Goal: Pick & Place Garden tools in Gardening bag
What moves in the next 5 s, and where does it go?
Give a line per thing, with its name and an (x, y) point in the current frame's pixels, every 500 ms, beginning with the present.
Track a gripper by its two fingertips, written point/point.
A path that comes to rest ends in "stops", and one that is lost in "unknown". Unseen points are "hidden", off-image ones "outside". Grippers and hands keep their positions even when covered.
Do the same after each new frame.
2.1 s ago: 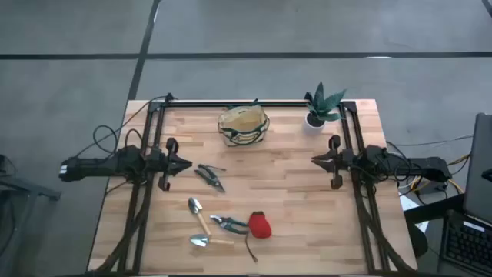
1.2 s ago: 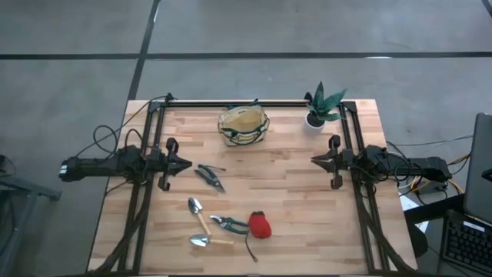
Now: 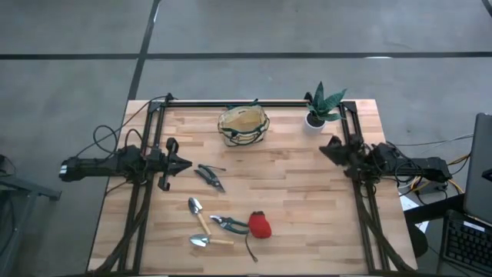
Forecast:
red pouch: (259, 225) (259, 225) (259, 225) (259, 225) (259, 225) (259, 225) (259, 225) (259, 222) (257, 213) (249, 180) (244, 130)
robot's right gripper: (319, 147)/(319, 147) (311, 154)/(310, 153) (294, 166)/(294, 166) (277, 197)/(278, 196) (263, 218)/(269, 212) (261, 225)/(267, 217) (259, 224)/(263, 217) (259, 218)/(261, 216) (258, 211)/(258, 210) (250, 174)/(251, 174) (247, 125)/(248, 125)

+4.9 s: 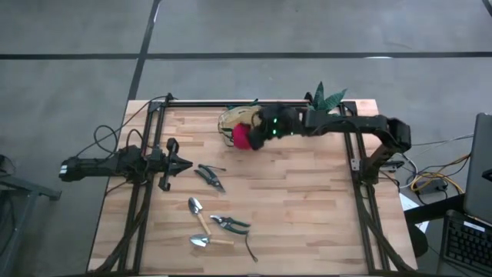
red pouch: (244, 136) (245, 112) (246, 112) (246, 112) (246, 113) (245, 117) (245, 127) stops
robot's left gripper: (193, 165)/(193, 167) (193, 165)/(193, 167) (193, 165)/(193, 167) (193, 165)/(193, 167) (193, 165)/(193, 167) (193, 165)/(193, 167) (193, 165)/(193, 167) (193, 165)/(193, 167) (193, 165)/(193, 167) (194, 165)/(194, 166) (192, 152)/(191, 153)
robot's right gripper: (247, 133)/(247, 133) (250, 110)/(250, 110) (249, 111)/(250, 111) (249, 112)/(250, 111) (249, 112)/(249, 112) (248, 113)/(250, 112) (246, 114)/(251, 111) (237, 141)/(241, 136) (244, 186)/(245, 179) (247, 199)/(249, 193) (247, 199)/(249, 193)

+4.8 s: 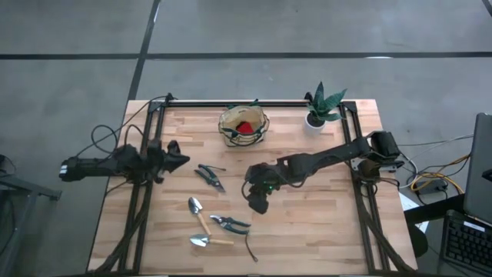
robot's left gripper: (192, 159)/(191, 160) (192, 151)/(191, 151) (198, 163)/(198, 163) (194, 163)/(194, 164) (195, 171)/(196, 172) (196, 173)/(200, 176) (198, 174)/(200, 181) (202, 173)/(202, 178) (211, 174)/(211, 177) (207, 170)/(209, 171) (209, 169)/(215, 169)
robot's right gripper: (247, 199)/(249, 193) (248, 199)/(250, 194) (248, 196)/(249, 192) (247, 196)/(248, 193) (247, 195)/(248, 192) (246, 194)/(247, 192) (246, 194)/(246, 192) (246, 194)/(246, 192) (239, 187)/(240, 186) (240, 181)/(242, 179) (251, 181)/(252, 179)

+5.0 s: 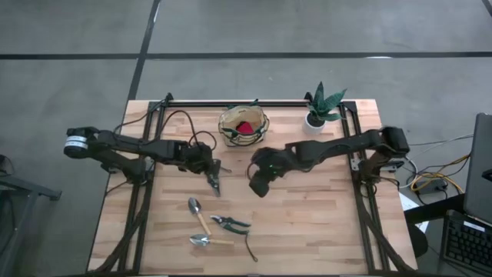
dark green pruning snips: (212, 179) (211, 178) (210, 177) (210, 171) (212, 148) (216, 128) (215, 119) (215, 115) (220, 112) (223, 116) (218, 121)
robot's left gripper: (209, 169)/(215, 169) (208, 166)/(216, 165) (212, 167)/(219, 166) (215, 165)/(217, 165) (219, 143)/(221, 144) (221, 121)/(223, 123) (219, 115)/(221, 117) (209, 108)/(211, 109) (223, 105)/(225, 107) (226, 112)/(227, 114) (221, 116)/(222, 118)
robot's right gripper: (251, 181)/(252, 179) (260, 160)/(261, 158) (269, 158)/(269, 156) (269, 158)/(269, 155) (268, 148)/(268, 145) (259, 129)/(260, 127) (256, 122)/(257, 120) stops

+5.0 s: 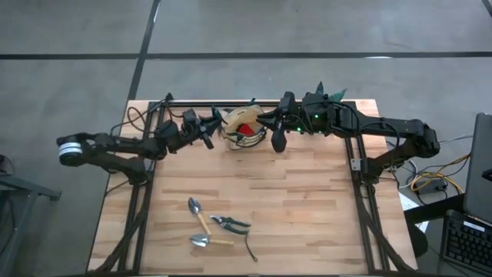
robot's left gripper: (221, 116)/(222, 118) (223, 123)/(224, 126) (223, 123)/(224, 126) (223, 123)/(224, 126) (223, 122)/(224, 125) (223, 120)/(225, 123) (224, 121)/(225, 124) (224, 121)/(225, 124) (224, 122)/(225, 125) (222, 123)/(224, 127) (212, 124)/(214, 129)
robot's right gripper: (256, 120)/(257, 118) (252, 121)/(253, 119) (235, 127)/(239, 123) (222, 121)/(227, 116) (216, 124)/(222, 119) (217, 123)/(222, 118) (218, 121)/(221, 118) stops

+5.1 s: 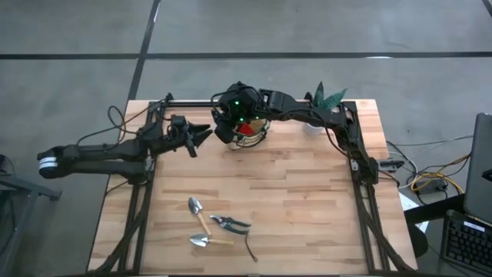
tan gardening bag: (246, 126) (246, 126) (246, 126) (246, 126) (246, 125) (249, 124) (253, 123) (256, 123) (259, 122) stops
robot's left gripper: (210, 126)/(212, 131) (199, 126)/(200, 130) (198, 126)/(199, 130) (199, 127)/(200, 131) (199, 127)/(200, 131) (199, 128)/(200, 132) (199, 128)/(200, 132) (199, 128)/(200, 132) (199, 128)/(200, 132) (204, 130)/(205, 134) (209, 131)/(212, 132)
robot's right gripper: (216, 121)/(217, 119) (217, 125)/(218, 122) (218, 128)/(219, 125) (217, 132)/(218, 129) (220, 134)/(221, 131) (222, 131)/(223, 128) (224, 127)/(226, 125) (228, 125)/(230, 123) stops

